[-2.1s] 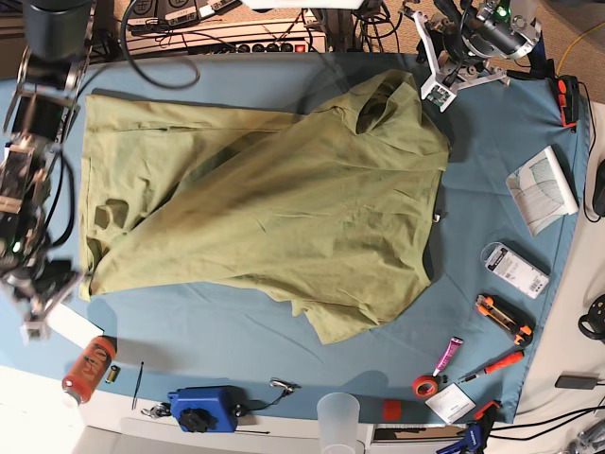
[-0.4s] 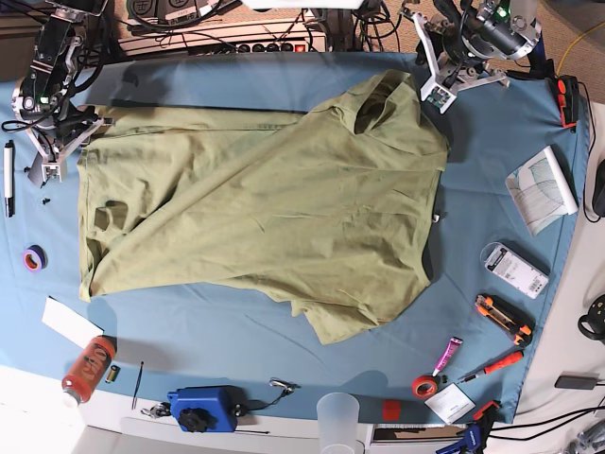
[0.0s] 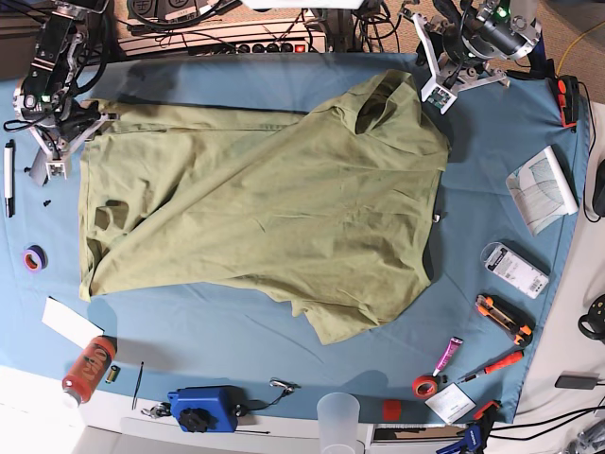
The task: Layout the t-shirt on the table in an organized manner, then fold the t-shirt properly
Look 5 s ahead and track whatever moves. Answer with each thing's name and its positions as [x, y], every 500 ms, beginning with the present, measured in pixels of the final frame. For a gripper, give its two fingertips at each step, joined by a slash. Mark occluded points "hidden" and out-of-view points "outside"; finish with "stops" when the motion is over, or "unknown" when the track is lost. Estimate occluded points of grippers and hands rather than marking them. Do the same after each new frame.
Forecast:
robot's right gripper: [95, 124]/[82, 124] [96, 124]/[83, 124] [92, 139]/[72, 141] [100, 128]/[84, 129] [91, 133]/[91, 133] [93, 137]/[84, 138] [102, 126]/[85, 127] [94, 125]/[94, 125] [92, 131]/[92, 131] [78, 113]/[73, 114] [101, 94]/[87, 93]

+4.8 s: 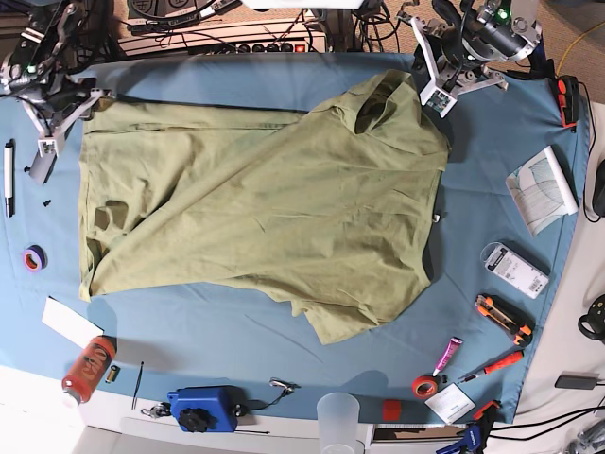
olive green t-shirt: [278, 202] [278, 202] [278, 202] [278, 202] [279, 203] [280, 203] [283, 205] [279, 206] [285, 219] [292, 228] [295, 231]
robot's left gripper: [428, 81]/[415, 73] [428, 81]/[415, 73] [427, 121]/[413, 113] [415, 112]/[396, 99] [416, 110]/[396, 101] [434, 119]/[433, 119] [444, 124]/[443, 124] [453, 120]/[452, 119] [450, 182]/[449, 182] [447, 231]/[446, 230] [444, 244]/[443, 243]
robot's right gripper: [94, 104]/[79, 104] [100, 97]/[89, 97] [96, 98]/[94, 98] [96, 98]/[94, 98] [96, 98]/[94, 98] [93, 114]/[91, 114] [92, 153]/[91, 153] [40, 156]/[39, 156] [47, 170]/[46, 170] [78, 229]/[77, 229] [92, 241]/[91, 241]

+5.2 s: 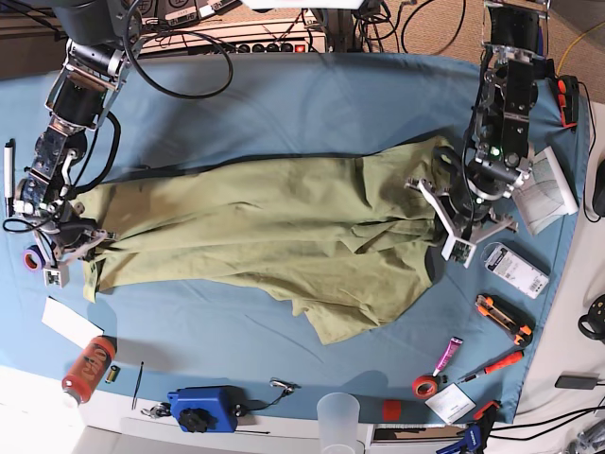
robot's left gripper: [441, 249]/[440, 248] [464, 261]/[438, 255] [484, 233]/[454, 227] [503, 179]/[474, 173] [505, 176]/[476, 170] [478, 179]/[448, 173] [453, 180]/[426, 177] [454, 168]/[431, 167] [446, 189]/[445, 189] [454, 182]/[432, 181] [456, 166]/[432, 167]
robot's right gripper: [93, 248]/[92, 248] [106, 248]/[92, 247] [71, 260]/[60, 257] [83, 178]/[67, 175] [96, 196]/[83, 189] [101, 205]/[88, 198] [103, 203]/[90, 196] [104, 203]/[91, 197] [100, 198]/[99, 198] [88, 189]/[87, 189] [89, 188]/[88, 188]

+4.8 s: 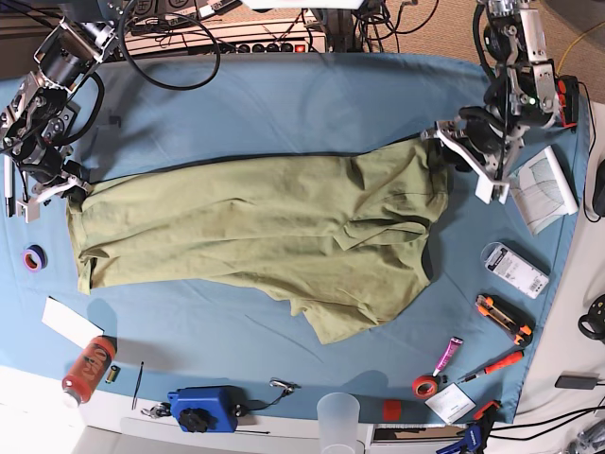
olive green t-shirt: [290, 231] [288, 231] [290, 230] [283, 220] [279, 215] [280, 214] [280, 214] [280, 214] [280, 214] [277, 211] [272, 206]
robot's left gripper: [459, 174]/[434, 174] [427, 164]/[406, 163] [450, 179]/[447, 179] [457, 178]/[454, 178] [462, 172]/[452, 171] [476, 184]/[454, 181] [445, 277]/[424, 271] [401, 341]/[383, 331] [396, 304]/[379, 294] [381, 279]/[379, 278] [377, 251]/[375, 250]
robot's right gripper: [89, 189]/[88, 188] [89, 188]/[88, 188] [87, 189]/[86, 189] [72, 171]/[71, 171] [76, 160]/[75, 158] [44, 174]/[38, 168] [40, 191]/[34, 185] [79, 198]/[69, 195] [80, 201]/[70, 198] [78, 206]/[69, 203] [76, 217]/[66, 214]

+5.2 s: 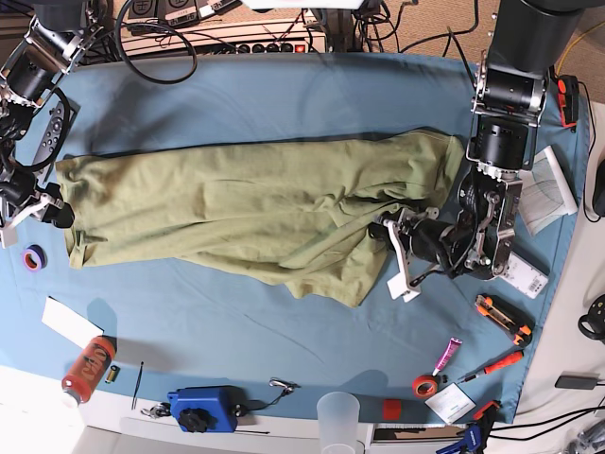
olive green t-shirt: [271, 205] [271, 205] [271, 205] [271, 205] [271, 206] [271, 206] [272, 206] [280, 213] [299, 224] [321, 236] [321, 236]
robot's left gripper: [372, 229]/[371, 229] [383, 277]/[365, 270] [371, 323]/[350, 315] [375, 294]/[355, 287] [332, 283]/[321, 280] [353, 294]/[346, 292] [353, 298]/[352, 297] [340, 340]/[339, 340] [385, 344]/[384, 344] [395, 351]/[394, 351] [393, 350]/[393, 350]
robot's right gripper: [76, 217]/[66, 214] [76, 217]/[66, 214] [75, 215]/[66, 212] [74, 217]/[65, 214] [74, 217]/[65, 214] [74, 217]/[65, 214] [74, 218]/[64, 216] [62, 267]/[50, 264] [97, 271]/[78, 273] [113, 293]/[95, 292] [140, 291]/[122, 289]

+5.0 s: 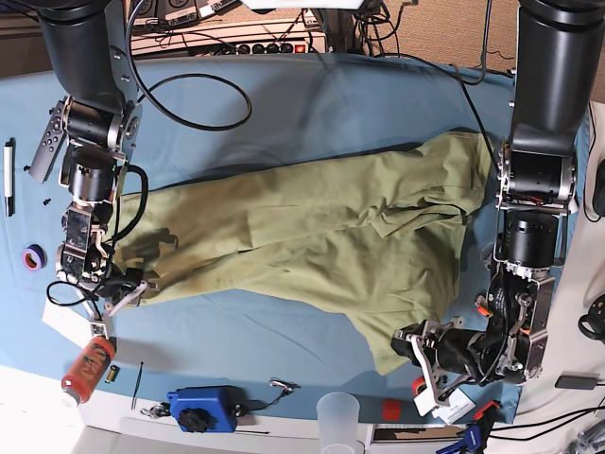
olive green t-shirt: [321, 236] [321, 235] [314, 236] [314, 236] [312, 228] [310, 221] [307, 215] [295, 210] [289, 205] stops
robot's left gripper: [393, 350]/[393, 350] [390, 352]/[389, 352] [384, 343]/[384, 343] [384, 328]/[384, 328] [371, 282]/[370, 282] [361, 252]/[361, 252] [394, 233]/[394, 233] [373, 197]/[372, 197] [385, 201]/[384, 200] [383, 186]/[382, 185] [417, 205]/[394, 196]
robot's right gripper: [140, 291]/[122, 289] [132, 283]/[131, 283] [117, 310]/[115, 310] [112, 260]/[111, 260] [96, 249]/[95, 249] [97, 247]/[95, 247] [97, 247]/[95, 247] [96, 224]/[94, 224] [86, 220]/[84, 220] [87, 214]/[86, 213] [103, 210]/[92, 210]

